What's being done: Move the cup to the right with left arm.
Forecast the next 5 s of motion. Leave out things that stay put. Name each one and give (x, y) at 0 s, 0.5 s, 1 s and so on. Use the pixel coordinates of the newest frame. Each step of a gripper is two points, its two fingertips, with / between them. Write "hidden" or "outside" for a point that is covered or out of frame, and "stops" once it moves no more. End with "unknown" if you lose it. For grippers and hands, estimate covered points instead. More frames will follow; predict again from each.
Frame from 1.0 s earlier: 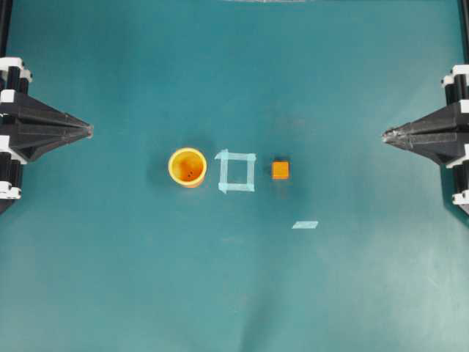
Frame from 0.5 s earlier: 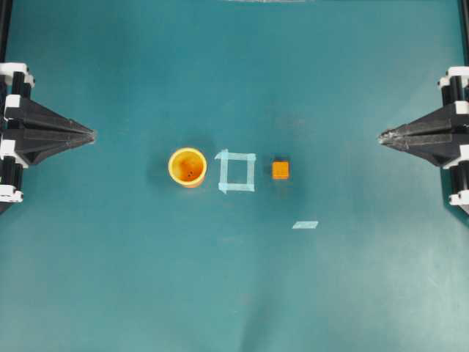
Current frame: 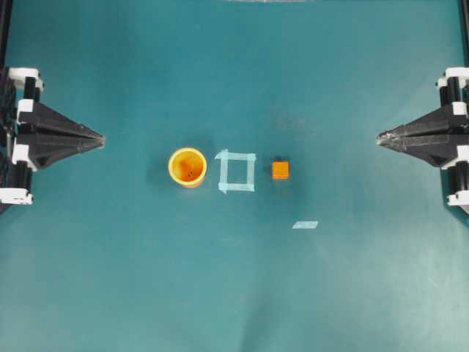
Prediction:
orange cup: (188, 168) (188, 168) (188, 168) (188, 168) (188, 168) (190, 167) (203, 168) (209, 168) (201, 172) (202, 176) (201, 177)
robot's left gripper: (103, 137)/(102, 148) (113, 135)/(110, 167) (135, 144)/(130, 191) (147, 150)/(144, 192) (167, 155)/(166, 194) (182, 152)/(183, 191) (197, 152)/(197, 190) (204, 152)/(205, 190) (199, 158)/(200, 196) stops

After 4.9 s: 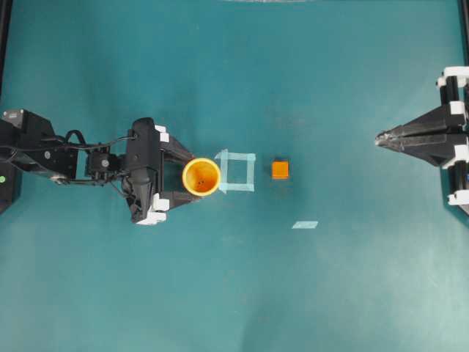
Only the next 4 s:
orange cup: (202, 177) (199, 176) (199, 176) (214, 169) (229, 161) (285, 157) (340, 153) (371, 154) (389, 155)
robot's left gripper: (201, 160)/(201, 199) (204, 158)/(204, 201) (211, 159)/(211, 201) (212, 157)/(211, 195) (239, 145)/(239, 185) (295, 141)/(297, 181) (347, 141)/(349, 180) (379, 141)/(381, 180) (402, 145)/(405, 184)
robot's right gripper: (387, 150)/(386, 132) (387, 150)/(385, 132) (387, 150)/(385, 132) (387, 151)/(385, 133) (387, 150)/(385, 132) (388, 149)/(386, 131) (392, 147)/(390, 128) (395, 146)/(393, 127) (401, 144)/(399, 125)

